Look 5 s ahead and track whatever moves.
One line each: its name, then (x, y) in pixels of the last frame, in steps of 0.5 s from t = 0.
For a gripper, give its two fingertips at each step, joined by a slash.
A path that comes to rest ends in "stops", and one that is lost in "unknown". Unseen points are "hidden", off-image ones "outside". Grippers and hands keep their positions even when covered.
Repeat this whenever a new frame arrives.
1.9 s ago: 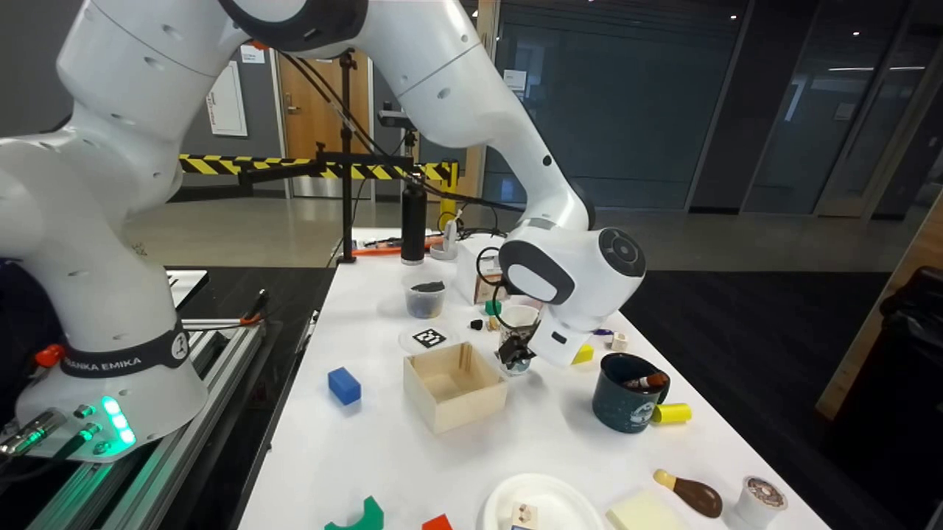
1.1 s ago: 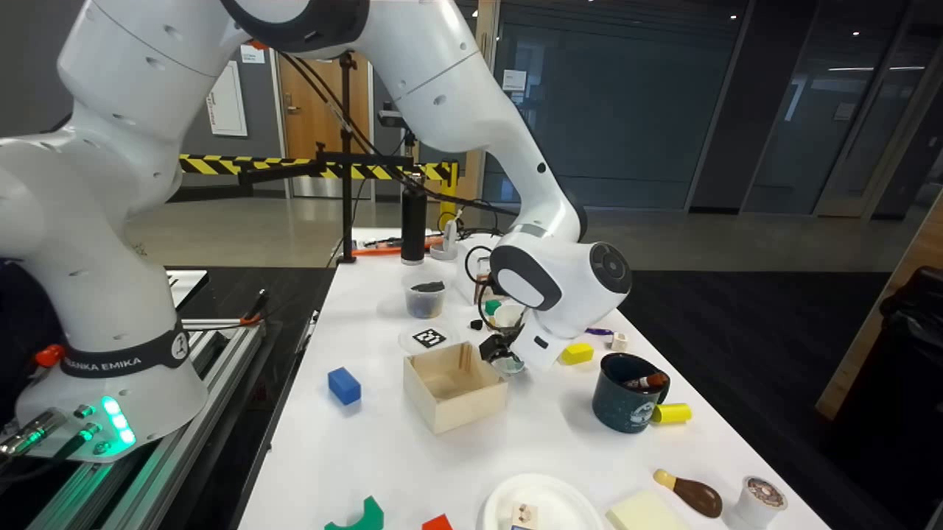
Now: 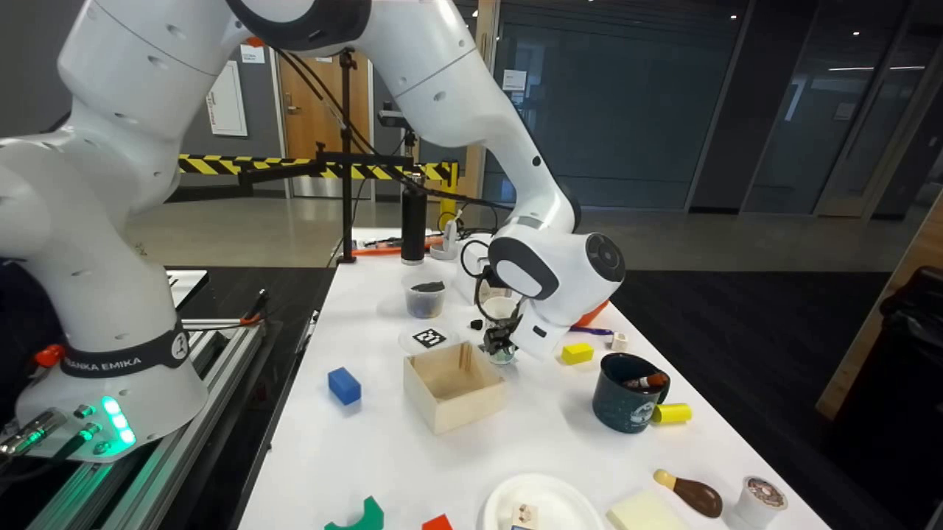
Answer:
white patterned paper cup: (501, 330) (511, 330) (533, 317) (558, 293) (568, 291) (575, 295) (582, 301) (592, 292) stops
gripper: (491, 353)/(511, 350) (501, 354)/(519, 350) (526, 343)/(544, 339) (554, 317)/(571, 310) (568, 303)/(584, 295) (571, 314)/(587, 306) (581, 329)/(595, 322) (595, 317)/(607, 309) stops

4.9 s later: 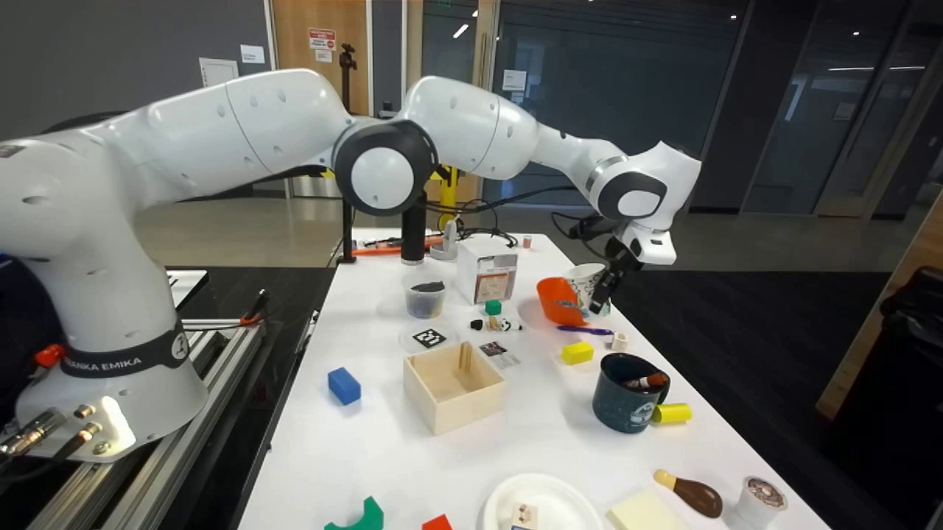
white patterned paper cup: (591, 290) (601, 293) (616, 297) (631, 300) (629, 298) (625, 292) (619, 281) (621, 276) (624, 272) (625, 271) (632, 275)
gripper: (595, 313)/(603, 304) (607, 315)/(615, 307) (632, 318)/(641, 308) (641, 320)/(648, 311) (642, 320)/(650, 311) (636, 310)/(643, 301) (629, 297)/(634, 287) (637, 290)/(640, 280) (641, 286)/(642, 277) (640, 278)/(640, 269) (643, 276)/(643, 266)

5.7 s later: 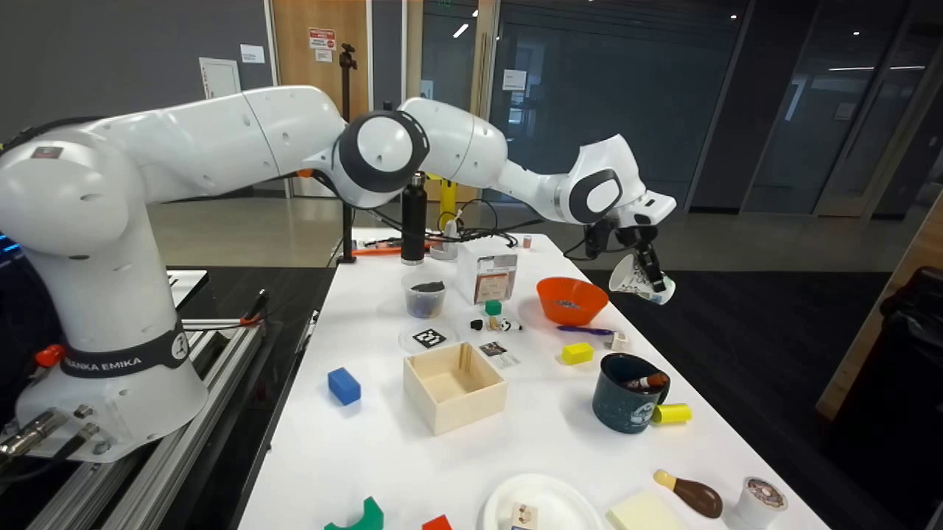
white patterned paper cup: (641, 280) (628, 277) (613, 275) (586, 273) (581, 279) (595, 283) (595, 281) (593, 284) (605, 281) (618, 271) (621, 266)
gripper: (662, 289)/(658, 279) (650, 286)/(644, 276) (636, 282)/(630, 273) (605, 280)/(600, 270) (597, 288)/(593, 276) (618, 298)/(617, 285) (613, 295)/(613, 282) (611, 298)/(611, 285) (625, 294)/(624, 282) (634, 279)/(632, 269) (648, 278)/(644, 269)

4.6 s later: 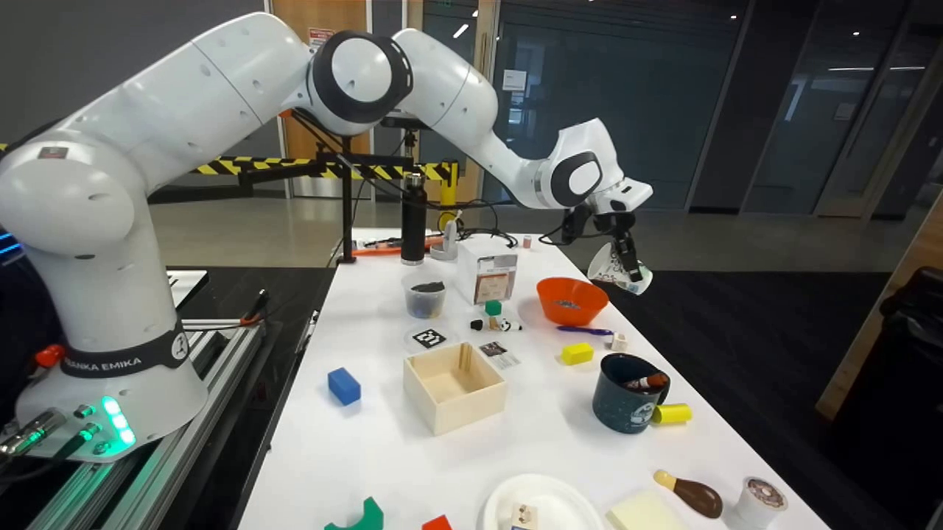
white patterned paper cup: (620, 269) (621, 265) (622, 260) (624, 259) (626, 258) (624, 257) (615, 255) (608, 252) (604, 245) (597, 242) (594, 243)
gripper: (638, 279)/(636, 269) (647, 277)/(643, 268) (642, 266)/(637, 259) (640, 259)/(635, 253) (647, 259)/(641, 253) (644, 259)/(637, 252) (634, 254)/(627, 249) (628, 249)/(621, 244) (623, 240)/(616, 236) (615, 236)/(609, 231) (613, 238)/(606, 232)

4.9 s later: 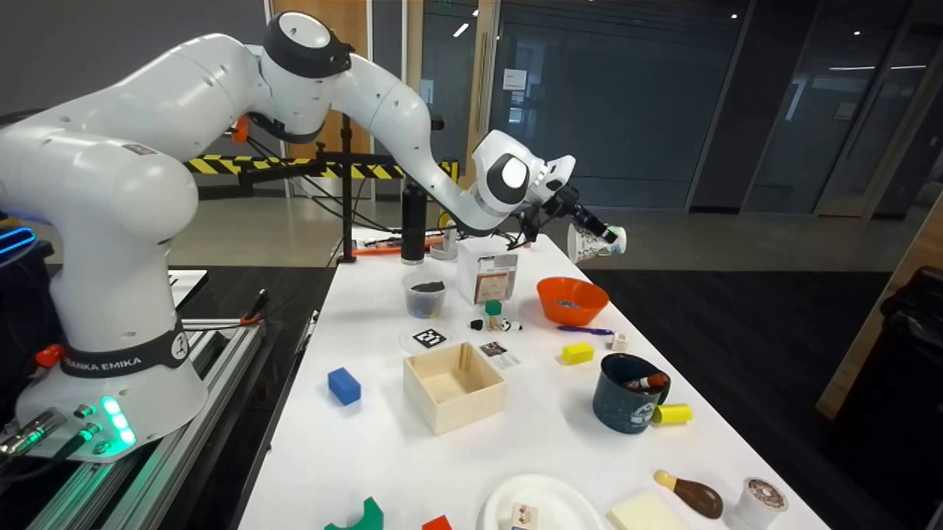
white patterned paper cup: (594, 243) (592, 243) (593, 248) (595, 252) (598, 252) (599, 252) (596, 253) (580, 256) (595, 268) (613, 269) (617, 264)
gripper: (613, 238)/(606, 233) (611, 237)/(604, 232) (610, 241)/(602, 236) (614, 245)/(605, 241) (616, 245)/(606, 241) (619, 244)/(609, 241) (615, 246)/(605, 243) (596, 251)/(589, 248) (610, 266)/(604, 262) (633, 268)/(626, 263) (636, 261)/(629, 255)

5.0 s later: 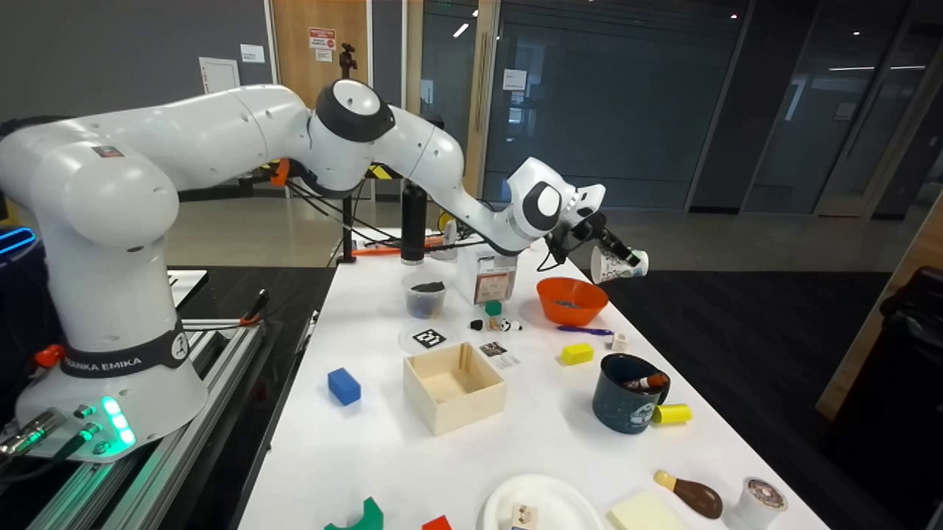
white patterned paper cup: (617, 264) (619, 255) (615, 252) (613, 244) (612, 237) (611, 232) (609, 227) (605, 233) (611, 239) (632, 240) (626, 247)
gripper: (636, 261)/(629, 255) (636, 249)/(630, 243) (632, 248)/(625, 242) (628, 241)/(622, 235) (634, 228)/(628, 221) (631, 222)/(625, 215) (626, 219)/(619, 212) (623, 221)/(615, 214) (625, 232)/(619, 225) (652, 238)/(648, 229) (644, 252)/(643, 243)

